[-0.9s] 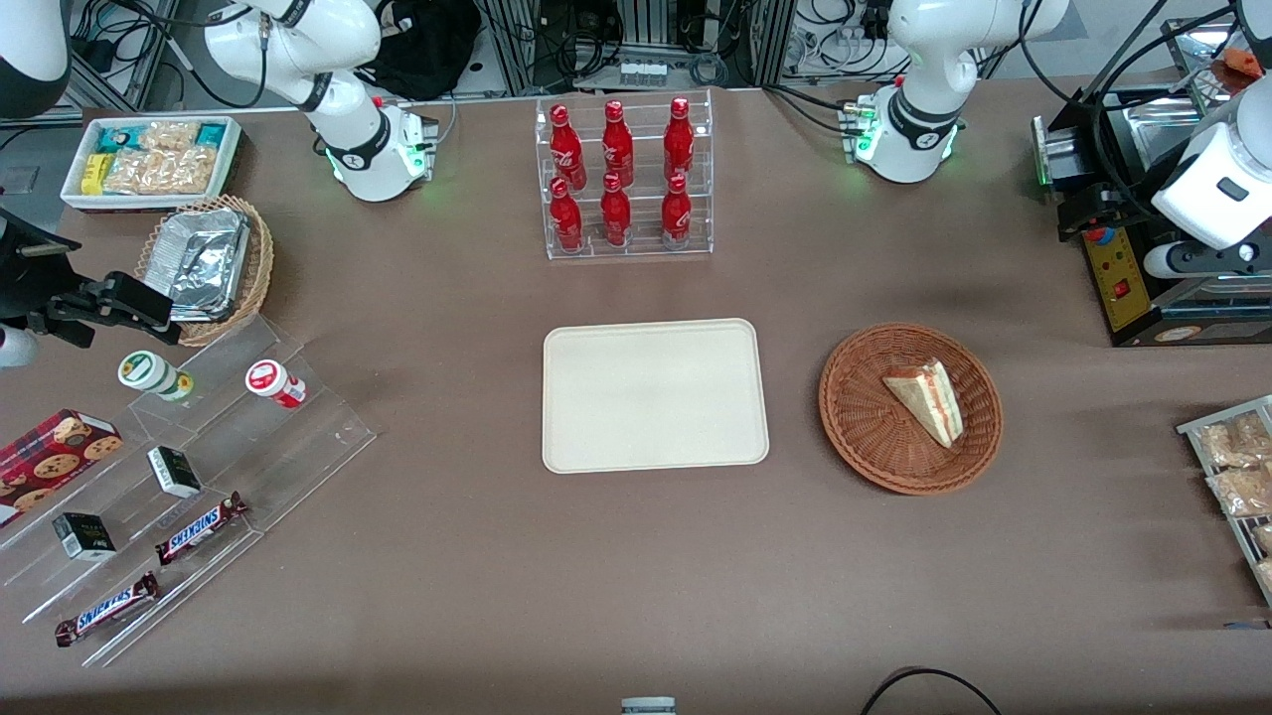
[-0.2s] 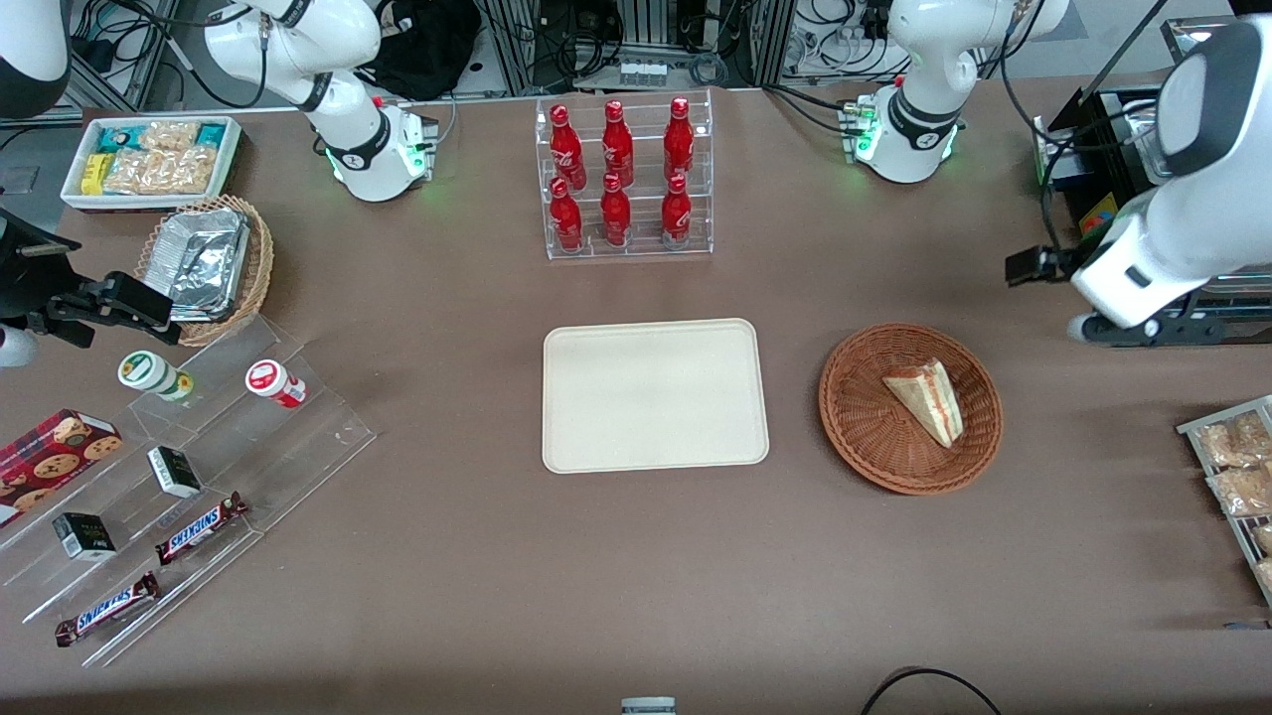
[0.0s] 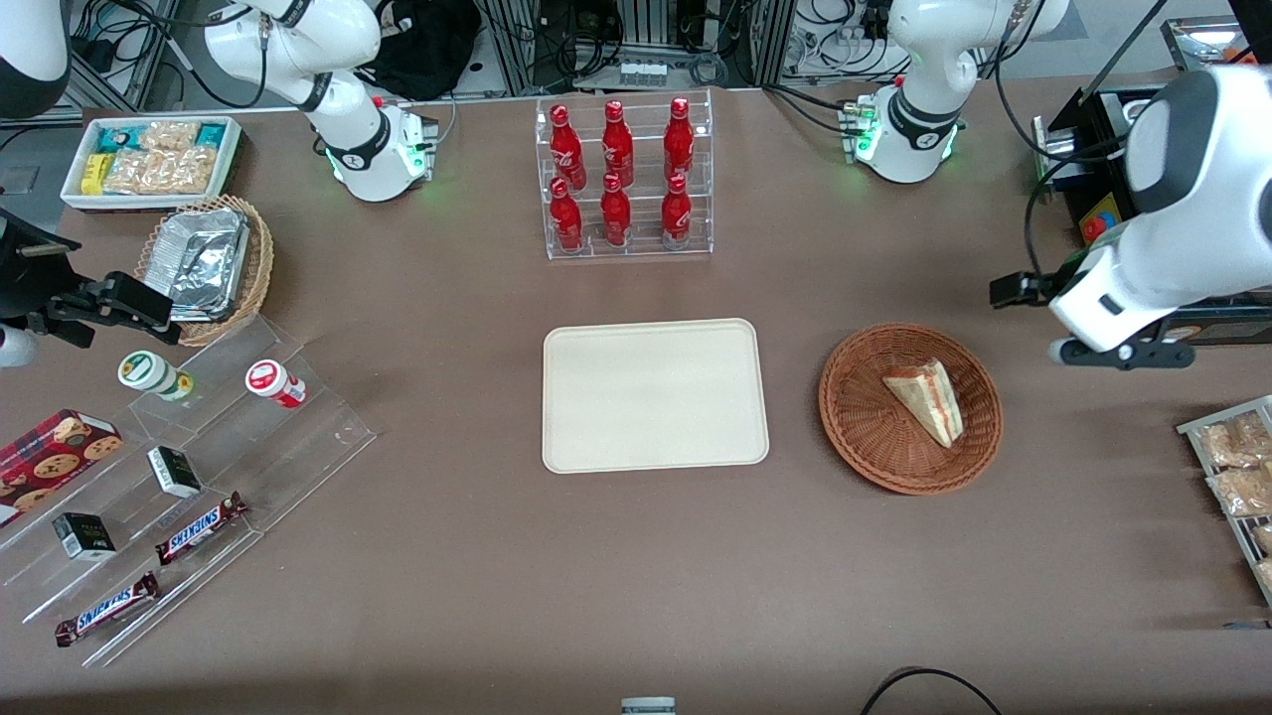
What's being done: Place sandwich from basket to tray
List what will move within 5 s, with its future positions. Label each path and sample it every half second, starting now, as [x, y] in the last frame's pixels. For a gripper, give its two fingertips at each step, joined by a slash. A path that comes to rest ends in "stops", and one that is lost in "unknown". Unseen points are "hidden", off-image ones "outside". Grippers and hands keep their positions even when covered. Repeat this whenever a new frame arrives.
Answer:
wrapped triangular sandwich: [926, 399] [926, 399] [926, 399] [926, 399] [926, 399] [926, 399] [925, 398] [910, 389] [853, 388] [768, 391] [696, 394]
gripper: [999, 301]/[1071, 302] [954, 346]/[1017, 347] [937, 364]/[994, 353] [926, 378]/[971, 348] [919, 390]/[954, 352] [909, 400]/[942, 362] [913, 392]/[928, 374] [912, 369]/[919, 363] [851, 360]/[859, 356] [762, 365]/[770, 363] [685, 367]/[693, 365]

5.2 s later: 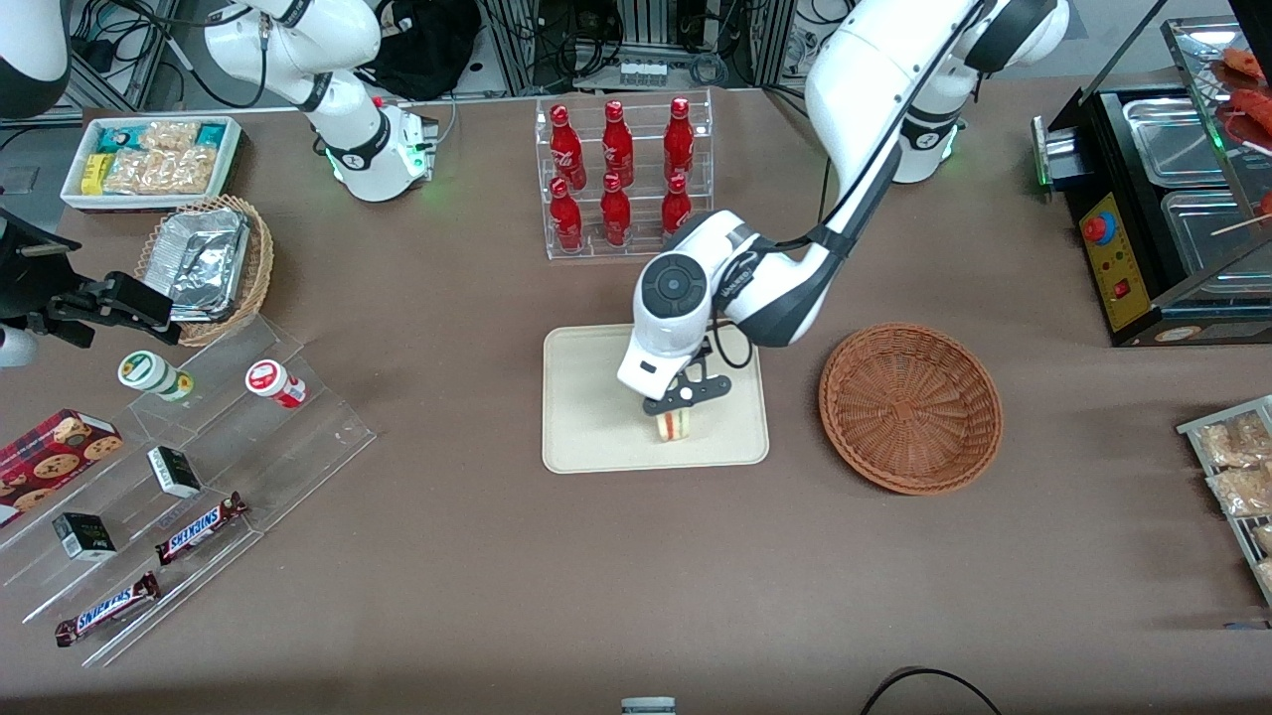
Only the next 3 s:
gripper: [662, 373]/[669, 370] [645, 367]/[653, 365] [638, 373]/[657, 366] [627, 375]/[681, 359] [708, 365]/[770, 346] [789, 372]/[852, 356] [886, 335]/[955, 326]

